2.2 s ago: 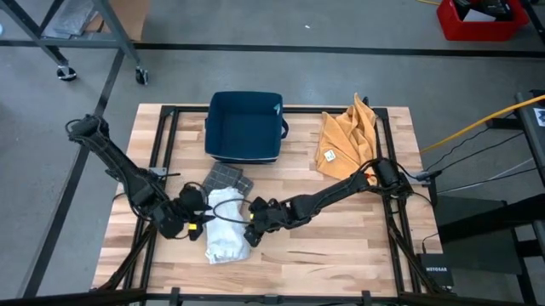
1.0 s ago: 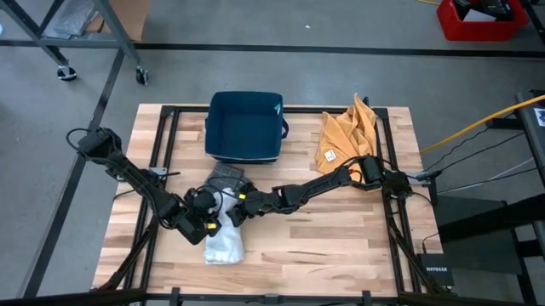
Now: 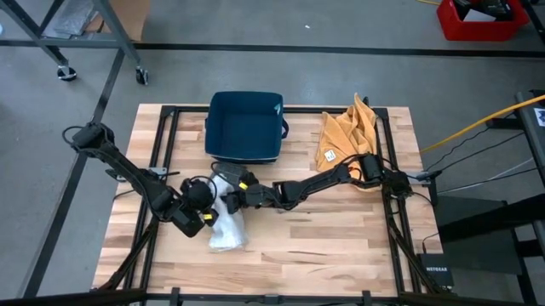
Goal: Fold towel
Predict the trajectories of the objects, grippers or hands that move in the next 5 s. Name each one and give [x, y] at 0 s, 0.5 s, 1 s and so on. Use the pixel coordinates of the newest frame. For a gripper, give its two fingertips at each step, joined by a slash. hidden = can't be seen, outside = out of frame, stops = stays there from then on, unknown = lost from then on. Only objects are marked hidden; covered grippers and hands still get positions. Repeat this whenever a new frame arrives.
white towel: [226, 213] [221, 210] [214, 201] [208, 191] [205, 187] [210, 182] [210, 181] [210, 178] stops
robot's left gripper: [217, 195]/[219, 197] [222, 191]/[223, 193] [213, 184]/[213, 184] [202, 174]/[202, 174] [198, 174]/[198, 174] [197, 173]/[197, 173] [195, 170]/[195, 170] [194, 158]/[195, 158] [191, 146]/[192, 146] [180, 153]/[180, 153] [202, 178]/[202, 178]
robot's right gripper: [221, 197]/[227, 195] [217, 195]/[223, 193] [206, 185]/[212, 183] [200, 173]/[206, 171] [196, 167]/[202, 164] [188, 171]/[193, 168] [191, 171]/[197, 169] [192, 158]/[197, 156] [191, 150]/[196, 147] [202, 165]/[208, 160] [229, 167]/[237, 162]

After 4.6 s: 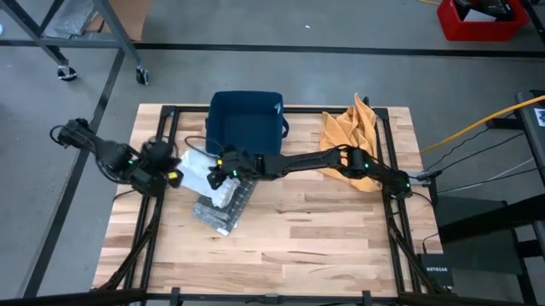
white towel: [208, 177] [207, 177] [206, 177] [205, 177] [205, 181] [205, 186] [207, 191] [210, 197] [212, 202] [214, 206] [216, 211]
gray checked towel: [224, 197] [224, 197] [224, 197] [225, 201] [222, 206] [220, 211] [219, 215] [218, 218] [218, 223] [217, 226] [217, 230]
robot's left gripper: [183, 160]/[183, 160] [204, 181]/[204, 181] [213, 191]/[214, 191] [216, 187]/[216, 188] [216, 186]/[216, 186] [211, 186]/[211, 186] [200, 185]/[200, 185] [204, 198]/[204, 198] [210, 211]/[210, 211] [210, 212]/[210, 213] [211, 215]/[212, 219]
robot's right gripper: [208, 168]/[215, 163] [232, 166]/[240, 160] [235, 171]/[243, 165] [223, 189]/[229, 183] [215, 197]/[221, 191] [205, 197]/[211, 191] [196, 194]/[203, 189] [195, 208]/[202, 203] [201, 225]/[207, 218] [202, 227]/[207, 220] [204, 234]/[208, 227]

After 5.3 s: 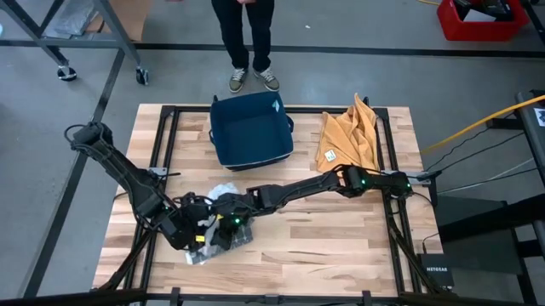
white towel: [216, 216] [218, 219] [219, 223] [221, 226] stops
robot's left gripper: [214, 218]/[216, 227] [217, 223]/[219, 231] [225, 223]/[226, 231] [230, 207]/[232, 215] [217, 199]/[220, 206] [213, 198]/[215, 205] [214, 193]/[214, 202] [217, 190]/[218, 199] [231, 206]/[231, 215] [225, 209]/[224, 218] [199, 189]/[200, 197]
robot's right gripper: [208, 240]/[212, 233] [219, 247]/[223, 241] [243, 242]/[247, 233] [246, 226]/[251, 217] [250, 213]/[254, 204] [252, 207]/[257, 198] [252, 197]/[257, 188] [249, 189]/[254, 180] [225, 166]/[231, 157] [221, 146]/[227, 138] [273, 140]/[280, 131]

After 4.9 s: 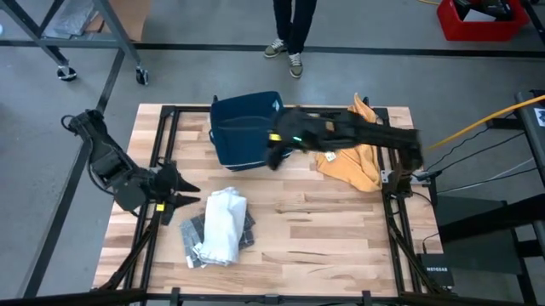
robot's left gripper: [203, 191]/[203, 199] [194, 186]/[195, 194] [197, 188]/[198, 196] [207, 195]/[209, 203] [211, 213]/[215, 220] [207, 228]/[210, 235] [207, 233]/[210, 240] [207, 240]/[210, 247] [221, 239]/[224, 247] [232, 237]/[234, 244] [226, 236]/[228, 244]
robot's right gripper: [258, 141]/[265, 132] [322, 150]/[330, 140] [317, 171]/[323, 164] [283, 193]/[287, 187] [247, 228]/[252, 222] [252, 240]/[257, 234] [238, 250]/[244, 245] [239, 250]/[246, 247] [237, 248]/[243, 245] [229, 250]/[235, 247] [215, 245]/[221, 243]

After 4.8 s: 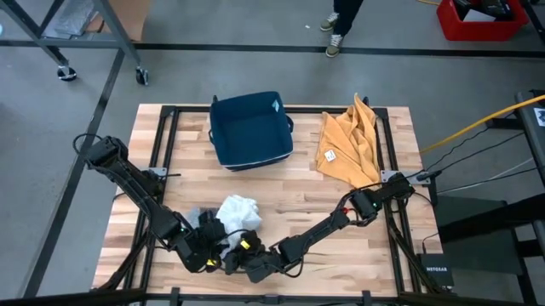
white towel: [232, 228] [231, 224] [227, 215] [224, 206] [223, 209] [222, 223] [221, 228] [222, 232] [222, 237] stops
robot's left gripper: [231, 237]/[232, 245] [224, 231]/[225, 239] [218, 216]/[218, 221] [215, 204]/[215, 209] [216, 207]/[215, 211] [209, 225]/[208, 230] [208, 234]/[207, 238] [206, 241]/[205, 245] [200, 244]/[200, 249] [188, 263]/[188, 264] [191, 270]/[191, 270]
robot's right gripper: [217, 251]/[224, 248] [212, 239]/[218, 237] [205, 220]/[212, 217] [201, 207]/[207, 203] [201, 207]/[208, 203] [202, 230]/[208, 224] [201, 241]/[207, 233] [203, 269]/[208, 259] [211, 291]/[216, 280] [221, 251]/[229, 239] [226, 229]/[236, 221]

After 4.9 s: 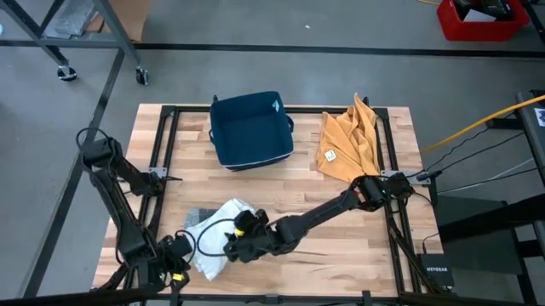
robot's left gripper: [190, 269]/[190, 269] [200, 260]/[200, 260] [202, 247]/[202, 247] [196, 250]/[196, 250] [186, 258]/[186, 258] [188, 251]/[189, 251] [192, 249]/[194, 255] [195, 245]/[200, 251] [206, 243]/[212, 248] [208, 253]/[208, 253] [204, 260]/[204, 261]
robot's right gripper: [224, 233]/[234, 224] [241, 226]/[251, 218] [243, 241]/[253, 234] [236, 244]/[246, 236] [237, 242]/[247, 233] [257, 226]/[267, 217] [256, 232]/[266, 223] [257, 226]/[267, 217] [250, 235]/[259, 227] [249, 234]/[251, 232] [243, 236]/[243, 236]

